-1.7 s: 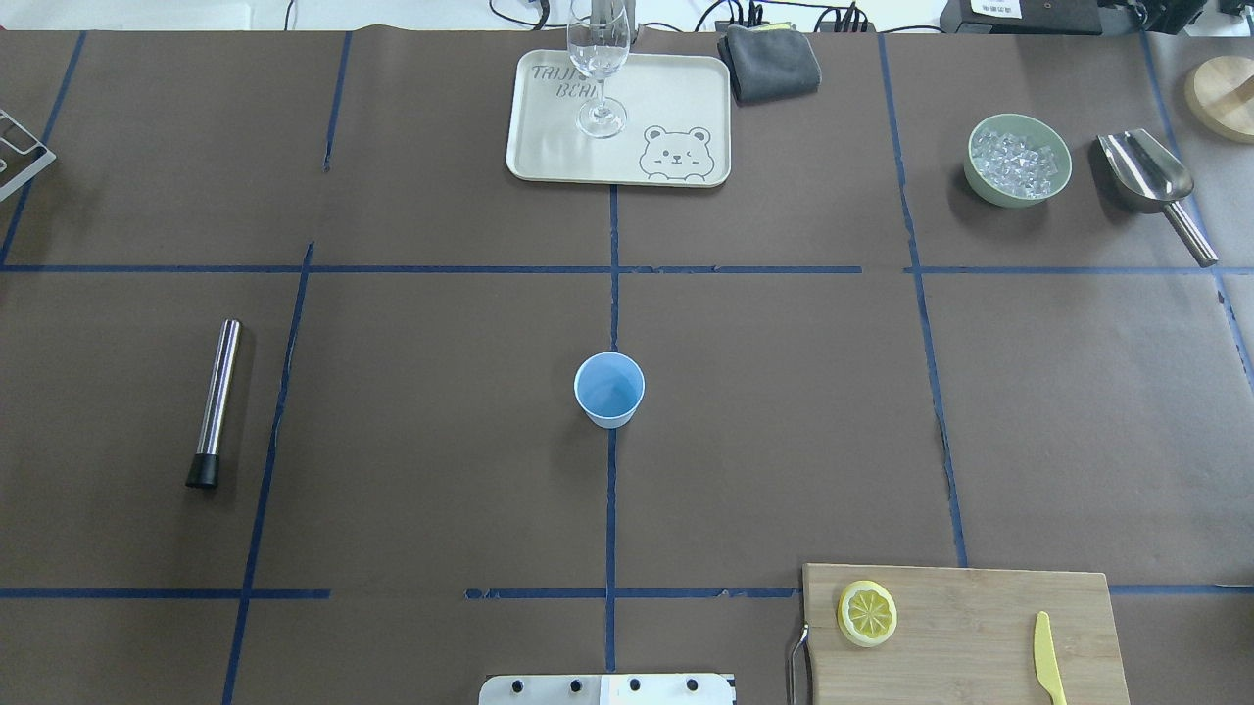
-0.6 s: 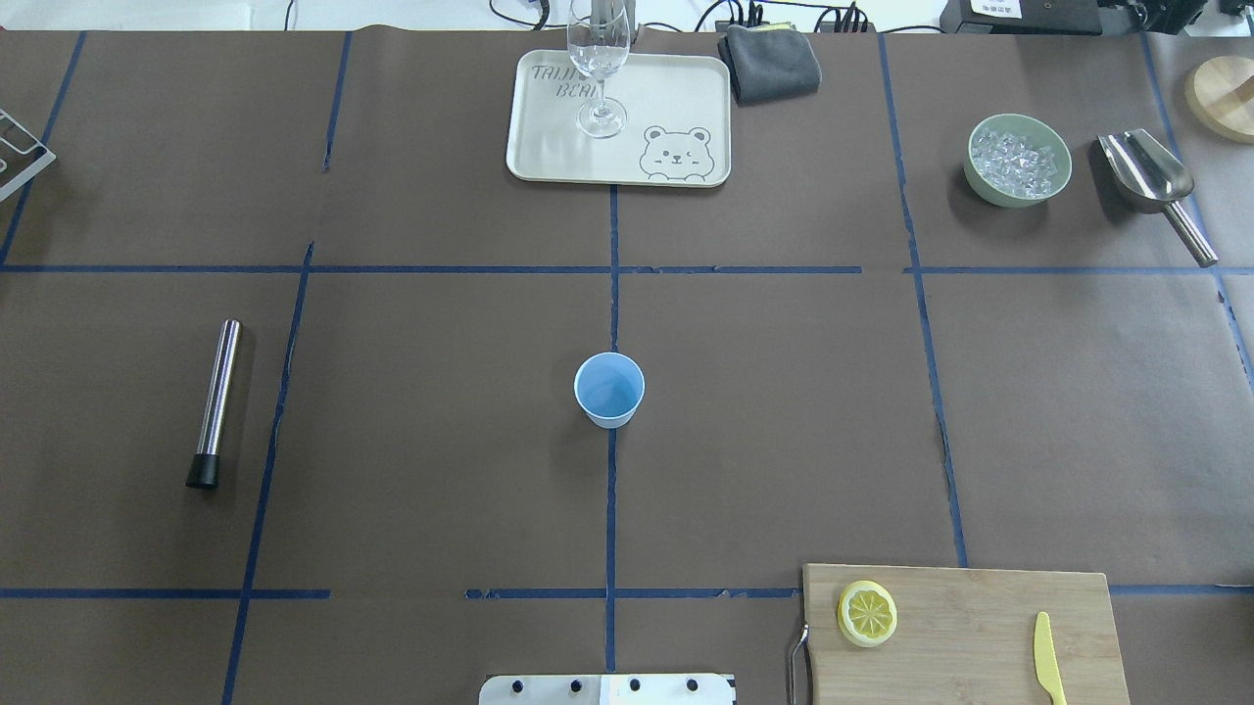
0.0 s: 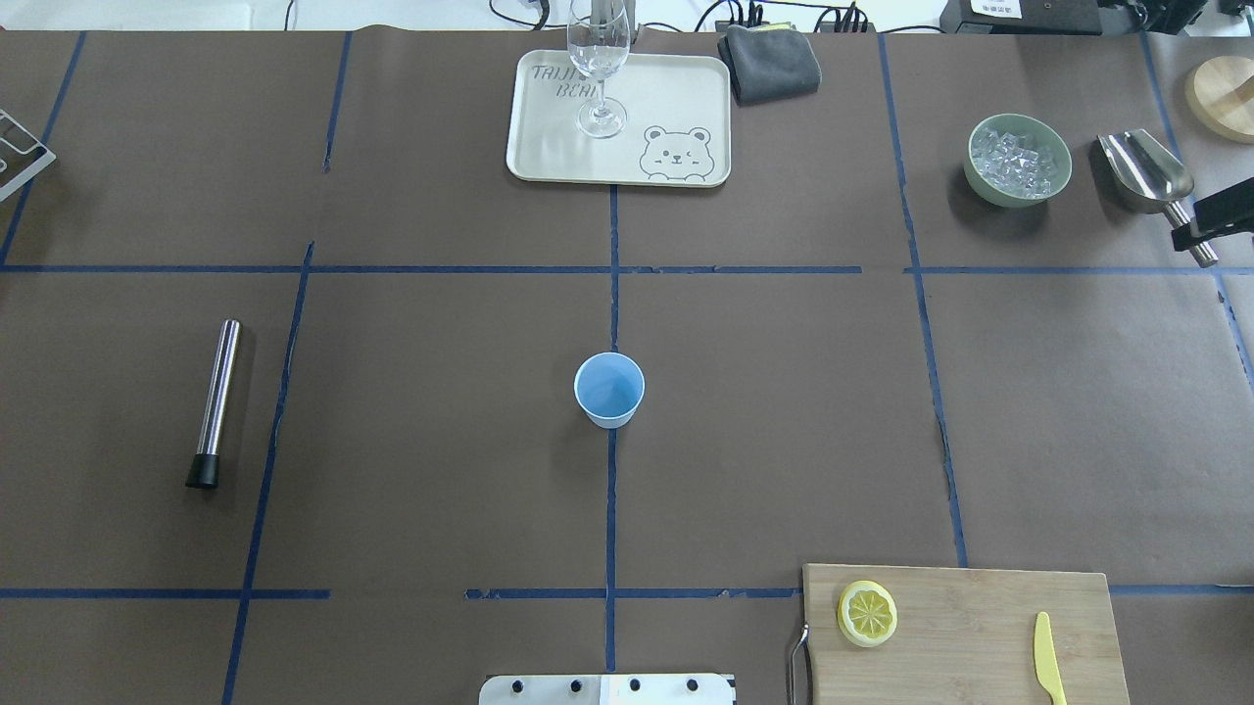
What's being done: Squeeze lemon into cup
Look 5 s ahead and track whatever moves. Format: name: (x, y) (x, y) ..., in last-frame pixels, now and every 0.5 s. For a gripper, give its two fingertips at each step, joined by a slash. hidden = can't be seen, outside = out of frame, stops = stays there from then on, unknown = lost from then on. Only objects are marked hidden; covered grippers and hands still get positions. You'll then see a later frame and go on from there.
lemon slice: (868, 611) (868, 611) (868, 611) (868, 611) (868, 611) (868, 611) (868, 611) (866, 610) (862, 608) (867, 603) (864, 567)
robot's left gripper: outside outside outside outside (24, 221)/(91, 237) (38, 222)/(105, 238) (42, 219)/(109, 235) (43, 218)/(110, 234) stops
robot's right gripper: (1174, 245)/(1250, 249) (1012, 323)/(1095, 335) (896, 439)/(979, 454) (845, 525)/(927, 536) (835, 573)/(916, 579) (822, 599)/(901, 603) (820, 604)/(899, 607) (825, 603)/(895, 606) (839, 602)/(879, 604) (843, 600)/(884, 602) (851, 570)/(884, 574)

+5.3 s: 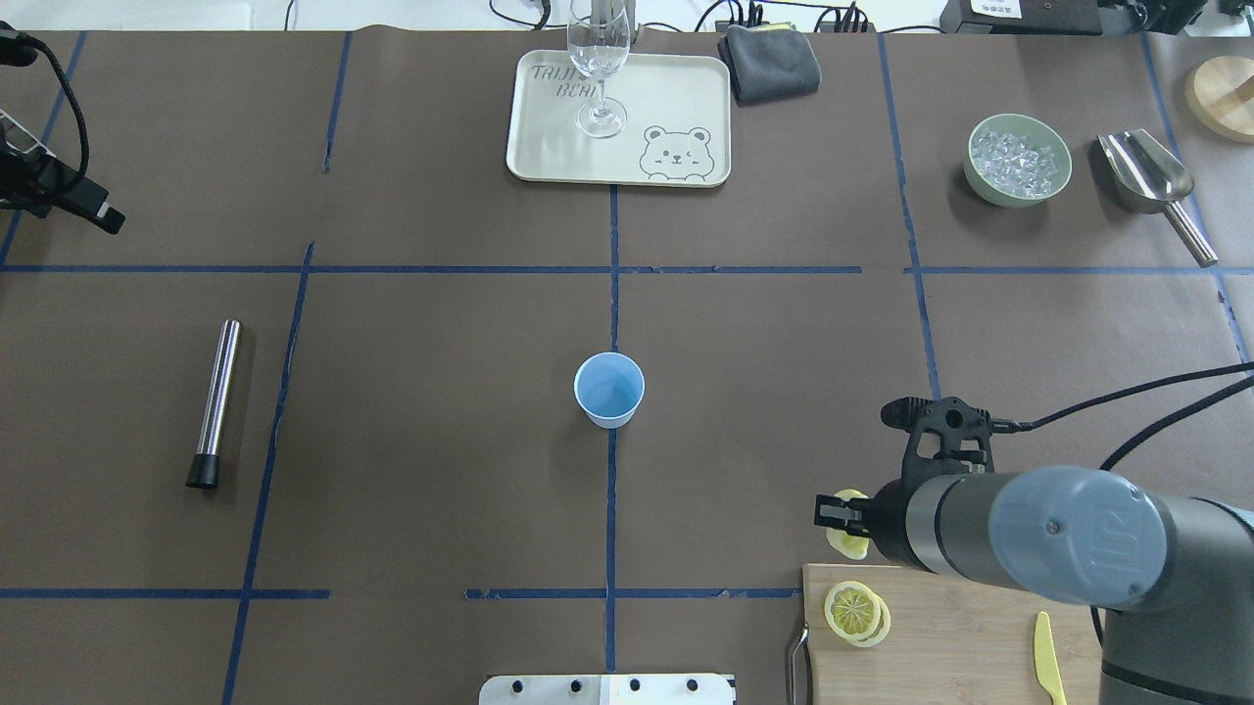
lemon slice: (850, 525) (740, 444) (643, 388) (613, 359) (612, 370) (605, 410) stops
light blue cup: (609, 390) (609, 390) (609, 390) (609, 390) (608, 394) (601, 414) (601, 409) (613, 392) stops
robot's left gripper: (49, 208)/(116, 225) (49, 208)/(116, 225) (49, 209)/(116, 225) (49, 209)/(116, 225) (48, 209)/(115, 226) (49, 209)/(116, 225) (49, 209)/(116, 225) (72, 223)/(141, 235) (142, 283)/(215, 287) (158, 334)/(233, 333) (178, 363)/(251, 365)
robot's right gripper: (824, 514)/(855, 519) (710, 429)/(742, 436) (619, 374)/(651, 381) (601, 352)/(632, 358) (595, 352)/(640, 361) (579, 347)/(645, 361) (571, 348)/(650, 364) (607, 326)/(686, 340) (723, 271)/(802, 277) (874, 204)/(954, 201) (966, 185)/(1045, 176)

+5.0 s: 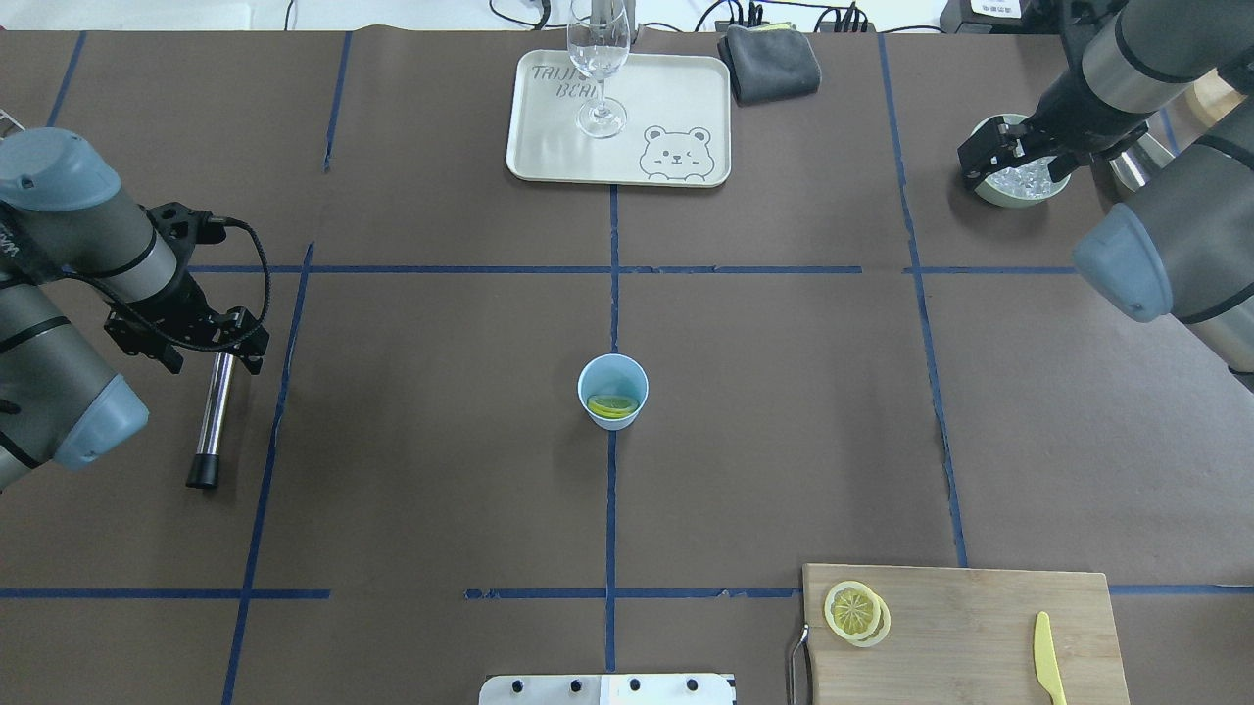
steel muddler with black tip: (216, 405) (216, 405) (216, 405) (216, 404) (224, 379) (247, 304) (292, 236) (352, 194) (398, 143) (433, 116) (486, 144)
robot's left gripper: (179, 365)/(252, 367) (183, 373)/(253, 376) (192, 377)/(246, 379) (214, 377)/(236, 378) (221, 360)/(243, 361) (240, 277)/(263, 281) (278, 206)/(303, 209) (349, 166)/(375, 172) (399, 117)/(424, 124) (414, 53)/(441, 60) (480, 125)/(509, 131)
robot's right gripper: (968, 184)/(1047, 176) (975, 179)/(1055, 171) (975, 178)/(1055, 170) (975, 179)/(1055, 171) (981, 178)/(1061, 171) (1037, 178)/(1117, 171) (1201, 214)/outside outside outside outside outside

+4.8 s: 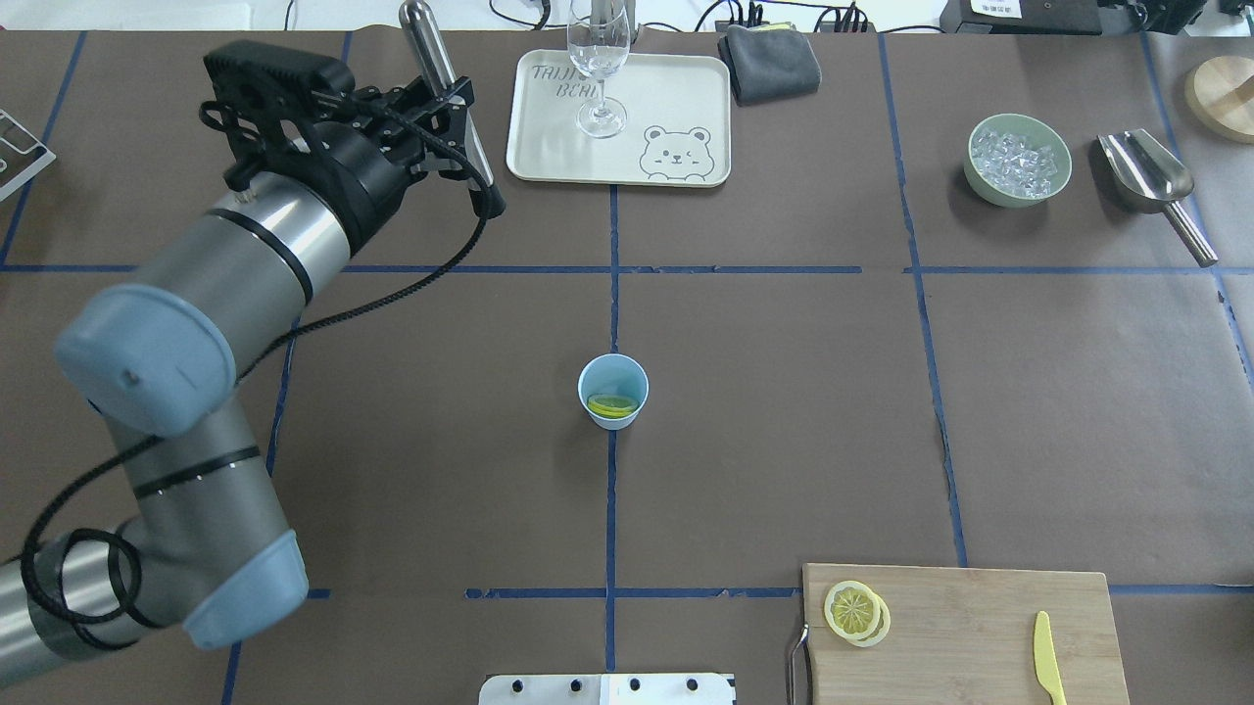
steel muddler with black tip: (453, 110) (517, 178) (557, 234) (597, 290) (604, 312) (607, 331) (609, 344) (608, 353) (612, 351) (618, 345) (599, 311)
robot's left gripper: (444, 87)/(472, 93) (509, 166)/(538, 172) (552, 246)/(581, 254) (586, 266)/(614, 274) (586, 279)/(613, 288) (593, 299)/(620, 307) (597, 318)/(623, 327) (595, 327)/(619, 335) (595, 328)/(620, 336) (610, 316)/(636, 326) (616, 278)/(645, 293)

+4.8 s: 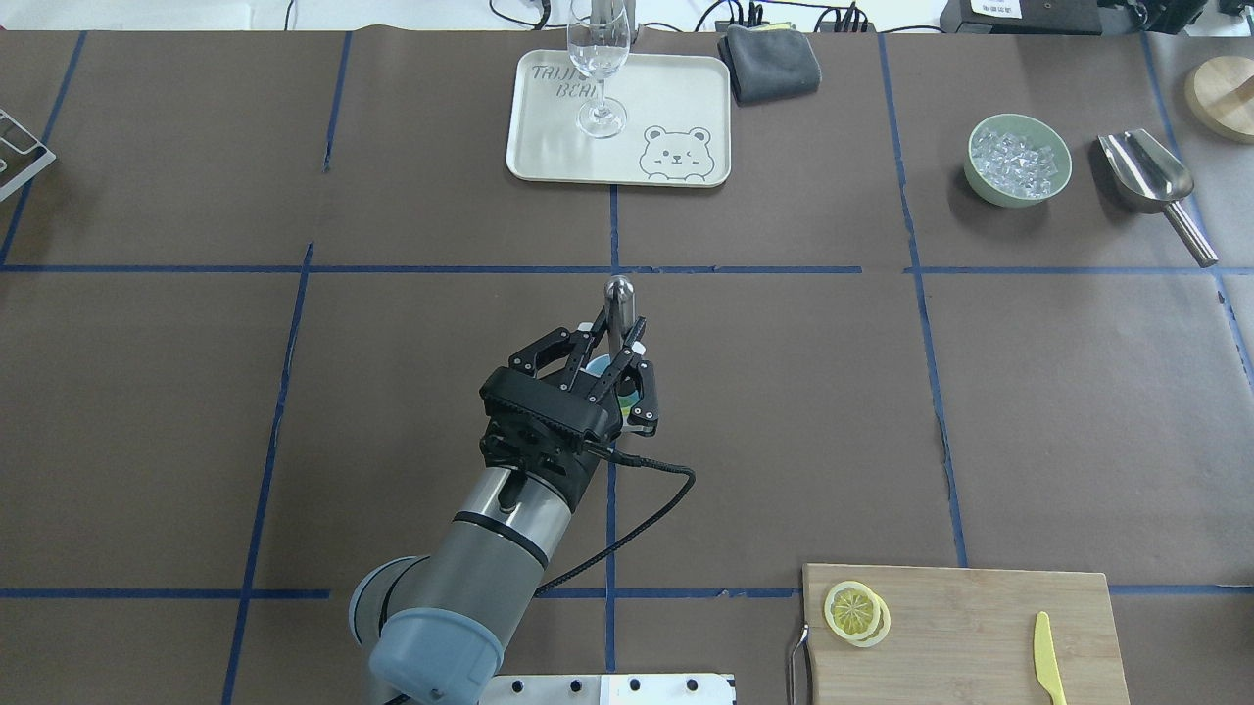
steel muddler with black tip: (621, 341) (575, 278) (525, 247) (466, 298) (418, 326) (328, 339) (233, 347) (162, 357) (114, 382) (121, 388) (127, 390)
robot's left gripper: (614, 302)/(641, 314) (595, 230)/(623, 247) (525, 216)/(550, 236) (453, 284)/(474, 304) (401, 304)/(421, 322) (317, 316)/(338, 331) (243, 310)/(266, 321) (139, 321)/(165, 327) (110, 351)/(136, 354) (115, 359)/(140, 361) (117, 358)/(142, 361)

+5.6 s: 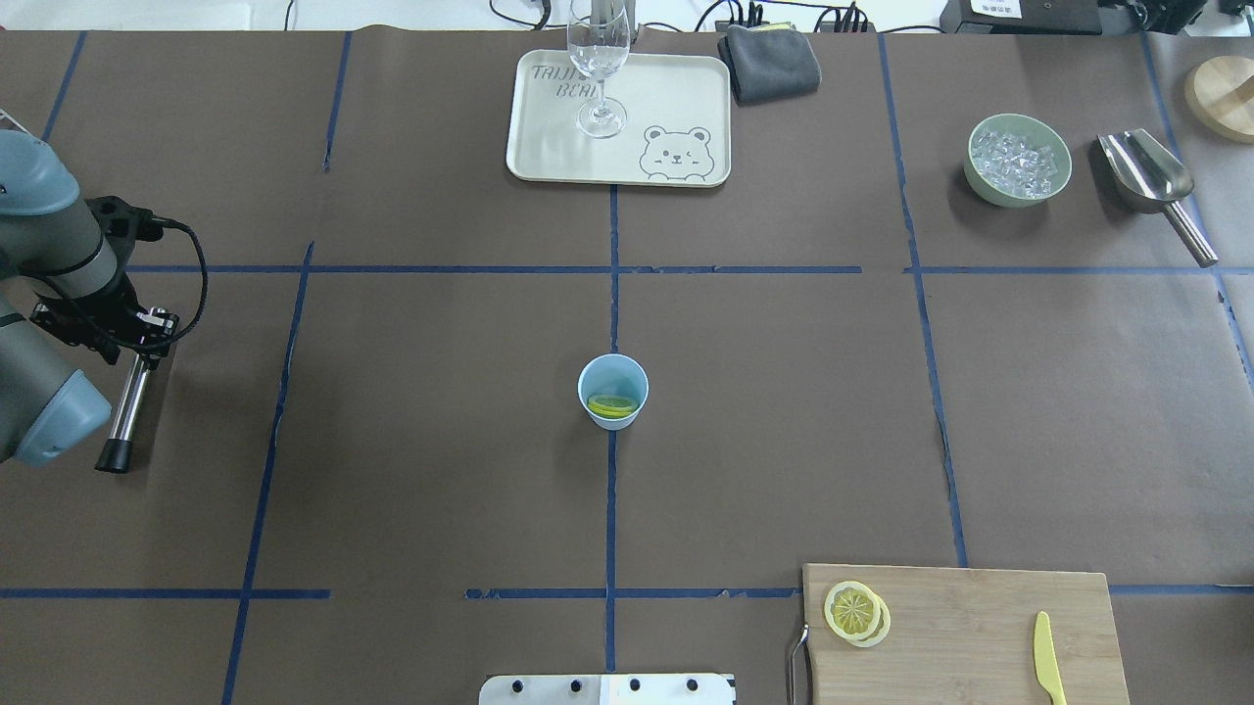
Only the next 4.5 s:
robot's left gripper: (96, 351)/(161, 360) (84, 303)/(167, 314) outside/(14, 205) outside outside outside outside outside stops

